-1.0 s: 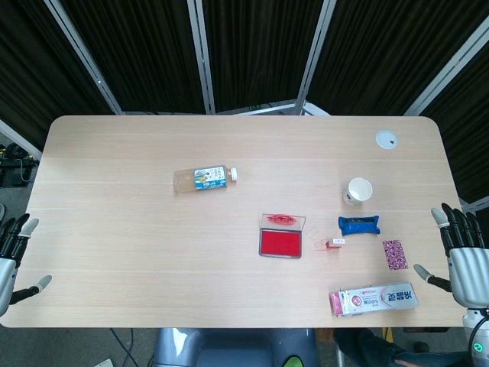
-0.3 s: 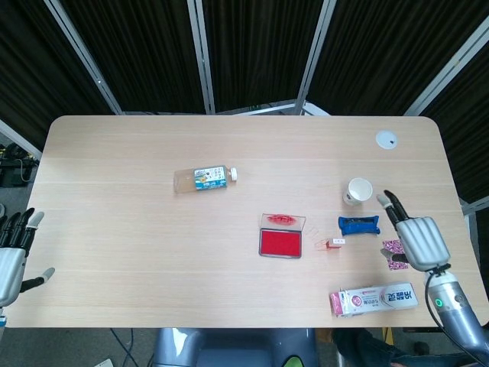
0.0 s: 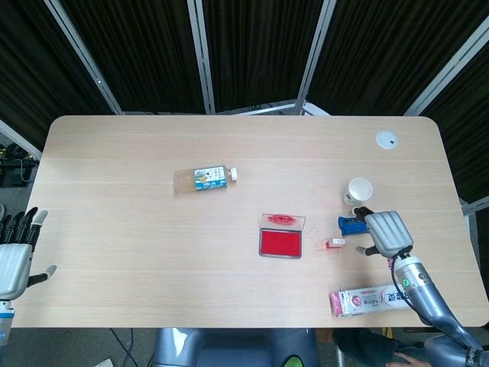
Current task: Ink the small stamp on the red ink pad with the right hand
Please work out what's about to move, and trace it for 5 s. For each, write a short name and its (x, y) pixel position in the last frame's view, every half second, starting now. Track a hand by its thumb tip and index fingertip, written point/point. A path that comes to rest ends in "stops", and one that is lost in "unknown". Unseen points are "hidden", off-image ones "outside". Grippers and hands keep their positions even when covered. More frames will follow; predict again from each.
small red and white stamp: (335, 243) (335, 243) (335, 243) (333, 242) (320, 239) (295, 237) (287, 239) (286, 241) (288, 241) (300, 230) (327, 239)
right robot hand: (357, 248)/(354, 211) (342, 249)/(336, 227) (336, 247)/(334, 234) (332, 245)/(330, 235) (320, 242)/(318, 234) (294, 241)/(290, 233) (285, 243)/(280, 234) (283, 244)/(279, 236) (286, 244)/(280, 237) (296, 235)/(293, 226) (325, 242)/(323, 233)

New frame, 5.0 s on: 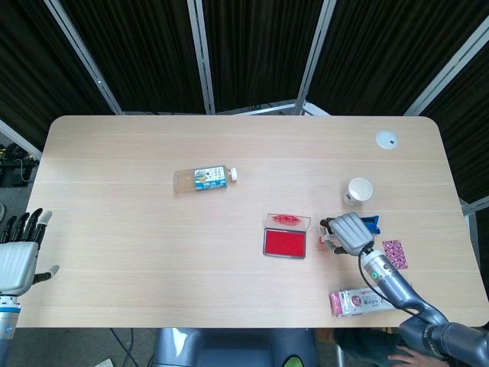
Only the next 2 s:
right robot hand: (325, 242)/(323, 233) (325, 245)/(322, 238) (327, 250)/(320, 236) (336, 251)/(329, 228) (367, 254)/(367, 205)

